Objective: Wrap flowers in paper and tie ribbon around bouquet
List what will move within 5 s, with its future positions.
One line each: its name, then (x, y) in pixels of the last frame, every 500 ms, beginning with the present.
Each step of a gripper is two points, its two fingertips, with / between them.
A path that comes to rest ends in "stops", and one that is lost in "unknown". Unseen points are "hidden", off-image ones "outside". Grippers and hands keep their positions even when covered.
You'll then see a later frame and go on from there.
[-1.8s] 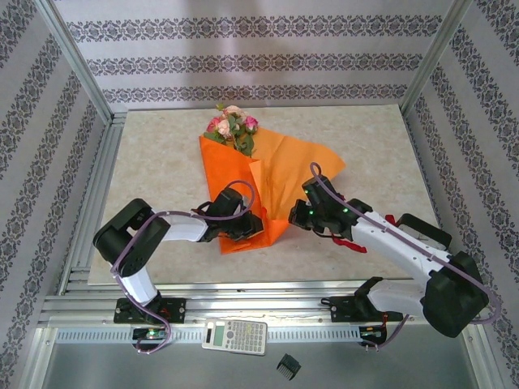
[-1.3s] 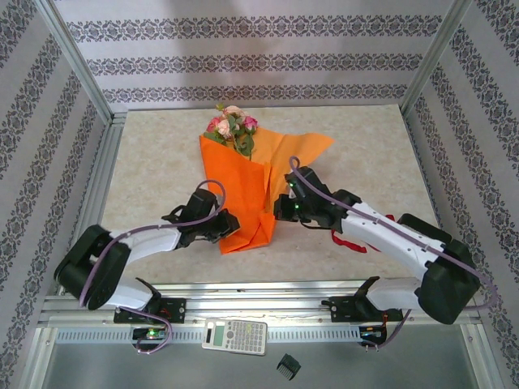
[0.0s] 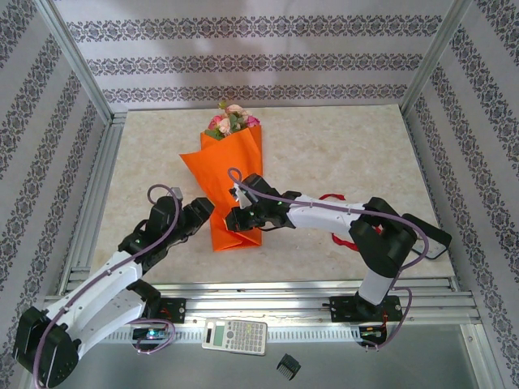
orange wrapping paper: (230, 181) (227, 182) (222, 185) (220, 187) stops
robot's left gripper: (203, 214)/(212, 204) (211, 220)/(217, 215) (206, 227)/(206, 227) (206, 223)/(206, 223) stops
robot's right gripper: (227, 226)/(227, 226) (223, 231)/(223, 231) (239, 220)/(249, 221) (244, 238)/(253, 240) (242, 237)/(243, 237) (240, 226)/(243, 227) (237, 218)/(244, 221) (238, 211)/(244, 214) (239, 200)/(244, 202) (242, 187)/(242, 187) (243, 169)/(243, 169)

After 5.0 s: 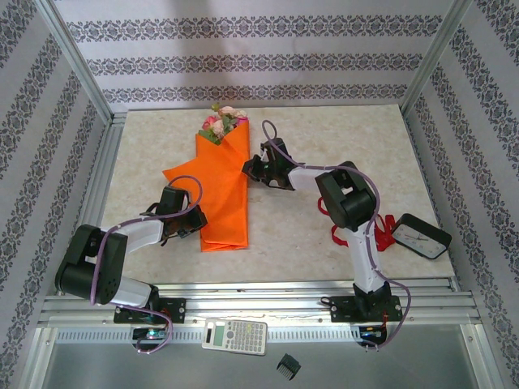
orange wrapping paper: (218, 186) (218, 186) (218, 185) (234, 177) (245, 174) (250, 173) stops
pink flower bunch: (223, 139) (223, 138) (222, 138) (236, 132) (249, 129) (254, 128) stops
red ribbon: (362, 229) (362, 229) (362, 229) (362, 229) (362, 229) (362, 229) (339, 217) (302, 197) (300, 205) (298, 209) (298, 209)
robot's left gripper: (204, 222)/(204, 222) (205, 221)/(205, 221) (206, 220)/(206, 220) (226, 212)/(226, 212) (238, 206)/(244, 201) (228, 201)/(236, 194) (213, 192)/(220, 184) (161, 176)/(164, 172) (164, 189)/(169, 182) (249, 194)/(255, 186) (256, 194)/(256, 194)
robot's right gripper: (243, 170)/(243, 170) (248, 156)/(248, 156) (244, 141)/(247, 144) (264, 138)/(264, 138) (319, 136)/(326, 145) (322, 192)/(331, 200) (321, 181)/(321, 182) (182, 141)/(183, 141) (188, 183)/(203, 187) (306, 174)/(316, 184) (317, 177)/(327, 188)

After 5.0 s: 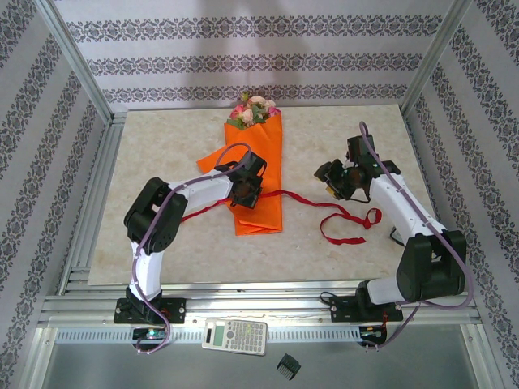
orange wrapping paper: (250, 173) (250, 173) (250, 173) (250, 173) (249, 170) (248, 165) (247, 168) (247, 183) (249, 194) stops
pink flower bunch: (254, 128) (254, 128) (254, 128) (254, 128) (255, 127) (258, 125) (259, 128) (256, 140) (255, 148) stops
red ribbon: (298, 209) (283, 212) (263, 218) (259, 219) (256, 219) (256, 221) (254, 220) (248, 217) (245, 216) stops
robot's left gripper: (256, 194)/(256, 194) (207, 194)/(207, 193) (162, 232)/(162, 232) (191, 231)/(195, 220) (216, 239)/(218, 229) (225, 239)/(225, 239) (223, 244)/(223, 244) (221, 217)/(221, 217) (207, 204)/(210, 197) (186, 217)/(189, 205) (184, 213)/(186, 205)
robot's right gripper: (318, 178)/(327, 188) (281, 171)/(293, 179) (266, 181)/(278, 188) (270, 198)/(281, 203) (259, 199)/(267, 203) (263, 197)/(263, 197) (262, 183)/(262, 183) (259, 190)/(259, 190) (259, 217)/(269, 224) (295, 203)/(307, 212) (303, 210)/(304, 211)

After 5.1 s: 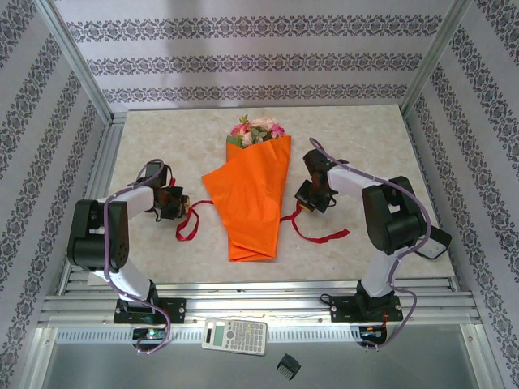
red ribbon: (247, 213) (251, 209) (251, 208) (249, 206) (246, 201) (245, 201) (247, 201) (257, 200) stops
robot's left gripper: (186, 209)/(187, 205) (188, 192)/(188, 192) (181, 200)/(181, 200) (179, 200)/(179, 200) (174, 199)/(176, 193) (170, 207)/(177, 197) (174, 207)/(174, 207) (142, 173)/(142, 173) (165, 194)/(173, 183) (180, 205)/(188, 196) (176, 202)/(176, 202)
robot's right gripper: (305, 207)/(305, 207) (307, 177)/(308, 178) (293, 206)/(304, 213) (305, 187)/(305, 187) (304, 176)/(314, 181) (289, 194)/(305, 195) (298, 204)/(299, 205) (322, 209)/(322, 209) (329, 208)/(329, 208) stops

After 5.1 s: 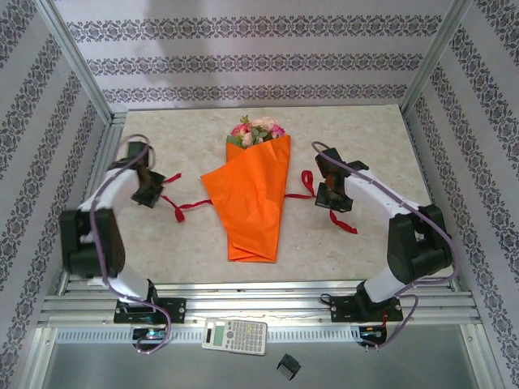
red ribbon: (257, 199) (264, 190) (280, 191) (284, 193) (280, 192) (273, 190) (270, 187) stops
robot's left gripper: (159, 195)/(159, 195) (193, 125)/(193, 125) (301, 143)/(304, 142) (295, 159)/(308, 154) (248, 185)/(257, 177) (233, 198)/(236, 189) (234, 191)/(234, 191) (235, 188)/(235, 188) (235, 191)/(235, 190) (235, 186)/(235, 186) (235, 182)/(235, 182)
robot's right gripper: (331, 205)/(331, 205) (335, 204)/(335, 204) (341, 217)/(341, 217) (333, 225)/(333, 225) (316, 213)/(316, 213) (277, 183)/(277, 183) (261, 152)/(261, 152) (249, 154)/(249, 154) (245, 143)/(245, 143) (253, 173)/(253, 173) (243, 175)/(243, 175)

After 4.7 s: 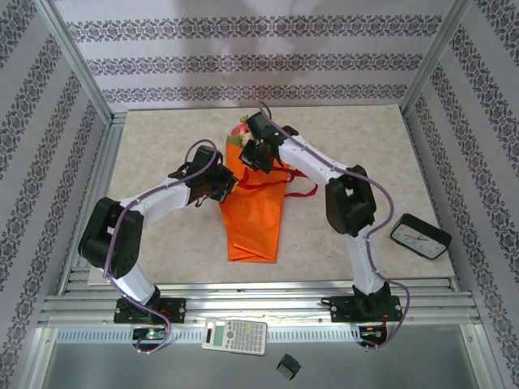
robot's left gripper: (235, 183)/(235, 183) (235, 182)/(235, 182) (235, 183)/(236, 182) (237, 176)/(239, 173) (235, 178)/(241, 172) (234, 185)/(243, 175) (235, 191)/(246, 178) (231, 187)/(237, 184) (230, 196)/(244, 201) (236, 198)/(244, 202) (238, 203)/(238, 203)
robot's right gripper: (248, 165)/(248, 165) (244, 183)/(245, 183) (244, 185)/(246, 186) (246, 175)/(256, 178) (255, 179)/(259, 180) (250, 188)/(257, 190) (260, 180)/(268, 184) (272, 178)/(280, 182) (280, 175)/(288, 180) (281, 176)/(290, 181) (278, 167)/(285, 173)

